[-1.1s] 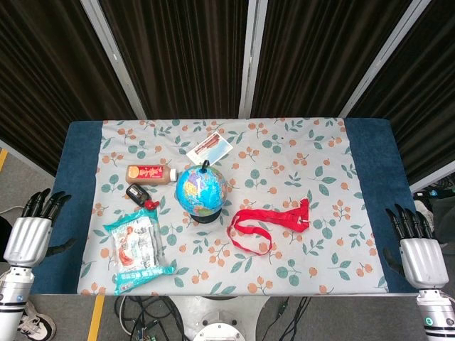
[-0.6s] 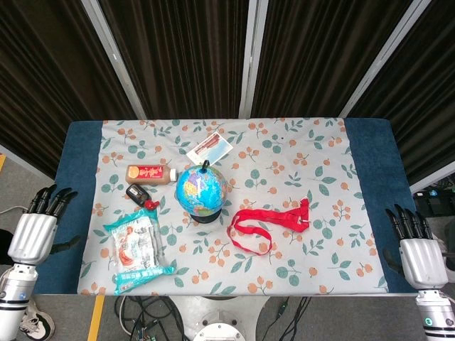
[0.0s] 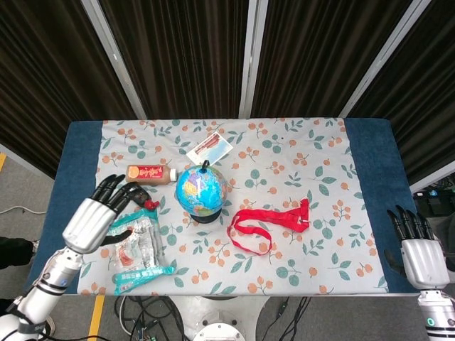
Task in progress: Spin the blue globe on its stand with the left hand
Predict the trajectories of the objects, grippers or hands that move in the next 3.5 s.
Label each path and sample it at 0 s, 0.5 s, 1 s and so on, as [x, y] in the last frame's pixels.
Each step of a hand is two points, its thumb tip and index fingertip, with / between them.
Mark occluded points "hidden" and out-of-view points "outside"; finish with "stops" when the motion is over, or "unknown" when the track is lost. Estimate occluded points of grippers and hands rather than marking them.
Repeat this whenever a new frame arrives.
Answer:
left hand: [132, 232]/[141, 189] [176, 233]/[196, 196] [188, 229]/[209, 193] [182, 228]/[202, 192] [158, 221]/[173, 182] [173, 227]/[193, 189] [188, 225]/[212, 190] [174, 224]/[196, 188]

